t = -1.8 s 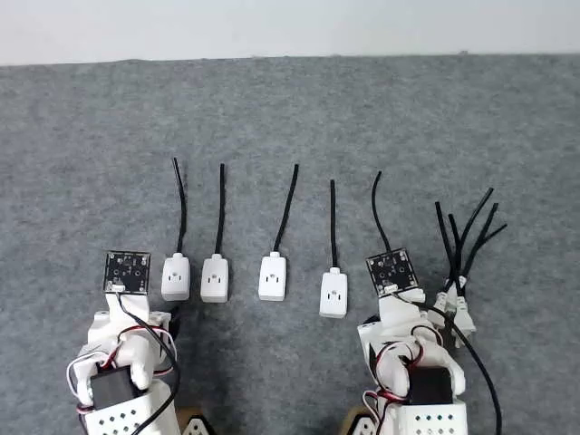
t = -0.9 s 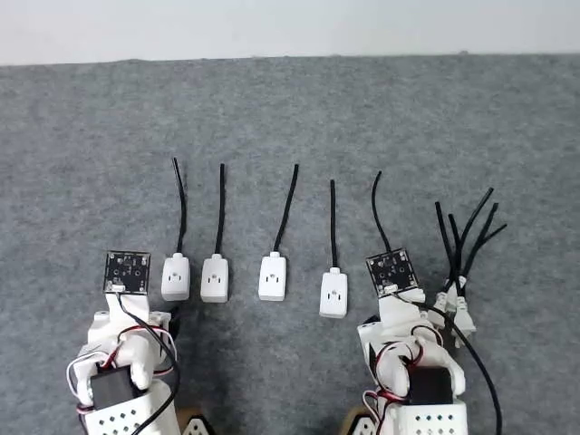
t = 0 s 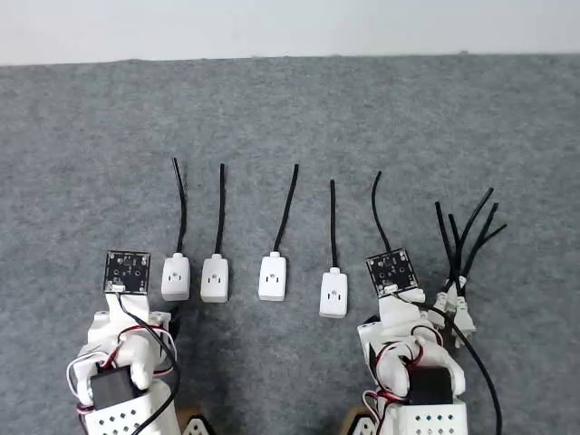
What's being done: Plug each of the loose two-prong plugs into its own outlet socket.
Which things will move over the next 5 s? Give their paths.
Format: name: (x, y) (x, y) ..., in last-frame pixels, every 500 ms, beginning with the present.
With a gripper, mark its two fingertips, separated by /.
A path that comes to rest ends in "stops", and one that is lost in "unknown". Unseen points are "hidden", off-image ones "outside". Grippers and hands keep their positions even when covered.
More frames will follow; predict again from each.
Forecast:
left gripper: (130, 313)/(179, 308) (130, 313)/(179, 308) (130, 313)/(179, 308) (110, 268)/(163, 263) (91, 223)/(147, 217) (112, 209)/(167, 213) (180, 237)/(228, 263) (194, 252)/(243, 277) (199, 255)/(249, 279) (198, 251)/(247, 273) (197, 249)/(246, 271)
right gripper: (377, 314)/(388, 311) (377, 314)/(388, 311) (377, 314)/(388, 311) (376, 308)/(388, 304) (376, 301)/(387, 298) (379, 294)/(390, 291) (393, 288)/(405, 287) (401, 288)/(413, 287) (403, 290)/(415, 289) (425, 278)/(448, 277) (434, 276)/(469, 279)

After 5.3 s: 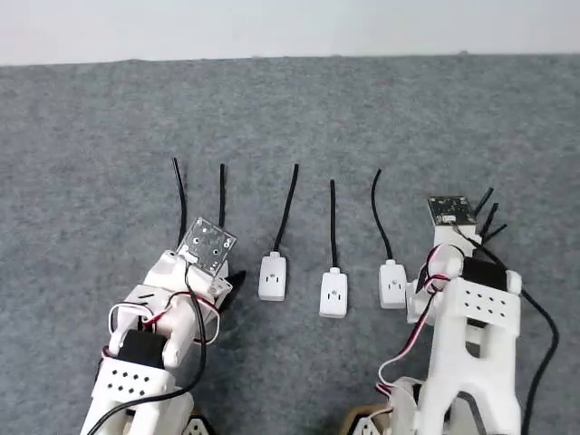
white plug with black cord: hidden (456, 279) (456, 279) (425, 237) (385, 184) (346, 130) (309, 125) (320, 123) (295, 144) (289, 158) (301, 161)
white plug with black cord: hidden (449, 278) (440, 279) stops
left gripper: (197, 249)/(246, 271) (197, 249)/(246, 271) (197, 249)/(246, 271) (198, 250)/(247, 273) (201, 252)/(249, 276) (203, 253)/(251, 278) (242, 237)/(286, 269) (266, 190)/(309, 224) (273, 190)/(309, 228) (279, 195)/(313, 235) (276, 196)/(312, 233)
right gripper: (429, 283)/(469, 289) (443, 300)/(480, 309) (444, 302)/(468, 308) (416, 268)/(434, 270) (381, 225)/(397, 224) (345, 183)/(360, 179) (306, 176)/(324, 171) (306, 172)/(329, 167) (289, 201)/(311, 194) (288, 216)/(308, 208) (298, 214)/(316, 207)

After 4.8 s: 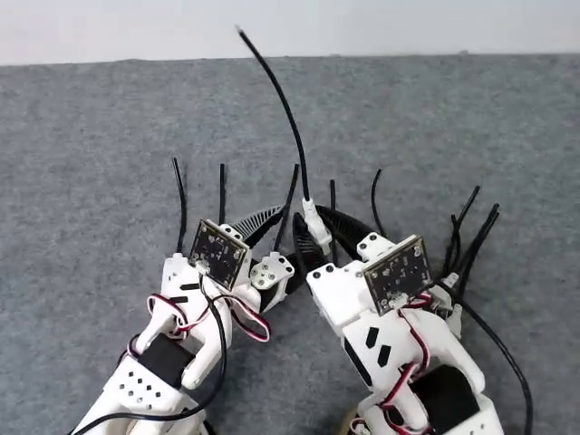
white plug with black cord: (299, 159) (303, 165) (309, 166) (320, 158) (313, 160) (289, 183) (270, 203) (301, 239) (312, 245) (297, 230) (284, 161)
left gripper: (285, 206)/(317, 247) (261, 181)/(304, 213) (261, 193)/(307, 219) (280, 211)/(320, 246) (282, 222)/(320, 266) (272, 227)/(311, 275) (275, 228)/(312, 279) (259, 218)/(300, 269) (254, 214)/(296, 266) (237, 207)/(285, 250) (210, 197)/(269, 222)
right gripper: (296, 213)/(315, 205) (300, 216)/(318, 211) (305, 217)/(324, 211) (313, 211)/(332, 205) (307, 214)/(327, 208) (291, 235)/(310, 225) (279, 246)/(296, 236) (276, 249)/(289, 238) (275, 248)/(289, 238) (275, 248)/(292, 238) (285, 245)/(294, 239)

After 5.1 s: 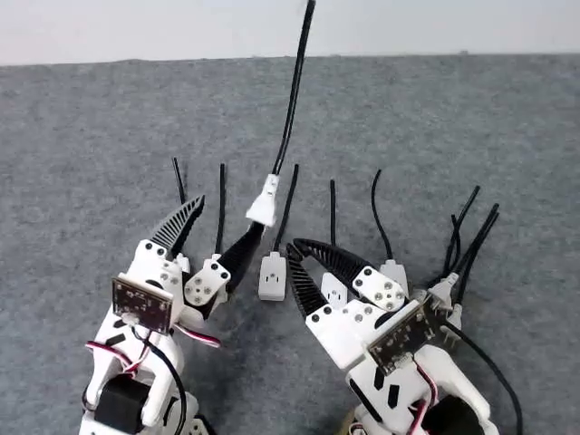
white plug with black cord: (282, 145) hidden (345, 310) stops
left gripper: (204, 195)/(266, 216) (204, 195)/(266, 216) (204, 195)/(266, 216) (204, 195)/(266, 216) (208, 191)/(268, 211) (211, 192)/(271, 213) (221, 196)/(280, 219) (238, 204)/(292, 231) (246, 208)/(296, 237) (253, 205)/(303, 228) (251, 199)/(302, 221)
right gripper: (288, 244)/(295, 239) (288, 243)/(292, 237) (287, 244)/(294, 239) (287, 244)/(294, 239) (280, 236)/(285, 231) (362, 229)/(372, 225) (425, 267)/(448, 269) (440, 290)/(470, 296) (438, 295)/(466, 303) (438, 296)/(464, 304) (436, 295)/(452, 300)

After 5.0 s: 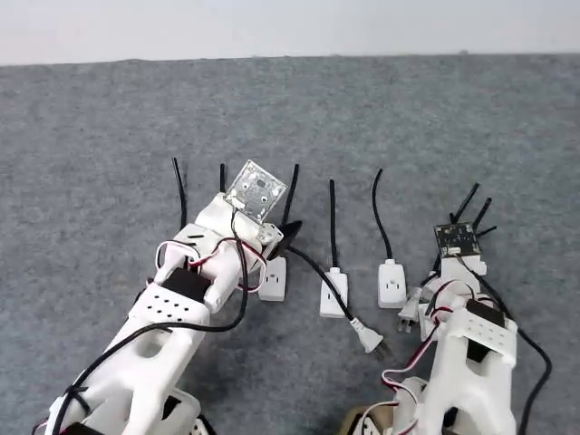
white plug with black cord: (458, 282) hidden (367, 178) (313, 192) (284, 228) (282, 251) (283, 255) (296, 255) (311, 255) (343, 248) (278, 260)
white plug with black cord: (454, 259) (444, 234) (387, 193) stops
white plug with black cord: (433, 277) (423, 267) hidden (431, 268) stops
white plug with black cord: (445, 249) (436, 247) hidden (427, 247) stops
left gripper: (251, 199)/(302, 221) (260, 208)/(309, 236) (256, 206)/(302, 234) (259, 213)/(307, 244) (259, 214)/(307, 246) (255, 213)/(304, 245) (256, 217)/(305, 248) (255, 214)/(303, 245) (253, 209)/(300, 240) (267, 221)/(309, 256) (272, 222)/(312, 260)
right gripper: (436, 295)/(452, 300) (447, 253)/(462, 256) (371, 203)/(386, 197) (325, 230)/(341, 222) (303, 263)/(317, 253) (297, 277)/(310, 266) (296, 281)/(310, 268) (299, 276)/(314, 264) (304, 270)/(319, 259) (313, 241)/(326, 231) (261, 270)/(273, 255)

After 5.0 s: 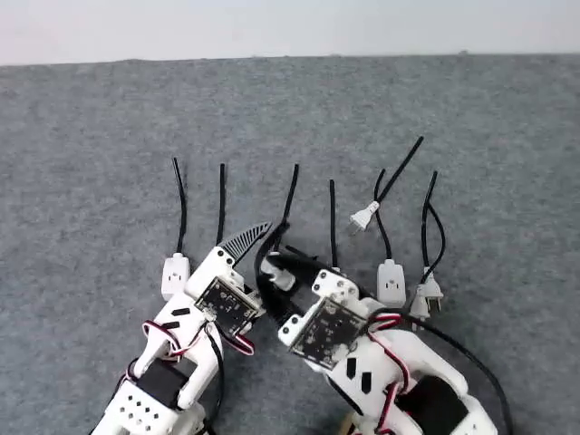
white plug with black cord: (274, 261) (297, 277) (305, 284) (288, 264) (296, 252) (311, 270) (324, 280) hidden hidden (320, 300) (320, 300)
left gripper: (272, 222)/(313, 260) (257, 215)/(303, 247) (253, 213)/(301, 243) (263, 218)/(306, 255) (274, 226)/(314, 267) (255, 211)/(300, 245) (243, 205)/(294, 234) (232, 196)/(284, 224) stops
right gripper: (257, 272)/(269, 256) (262, 271)/(276, 256) (265, 271)/(280, 257) (269, 271)/(282, 254) (279, 262)/(291, 244) (280, 255)/(292, 241) (279, 253)/(291, 242) (282, 258)/(289, 251) (292, 251)/(298, 244) (318, 231)/(325, 226) (329, 230)/(337, 226)

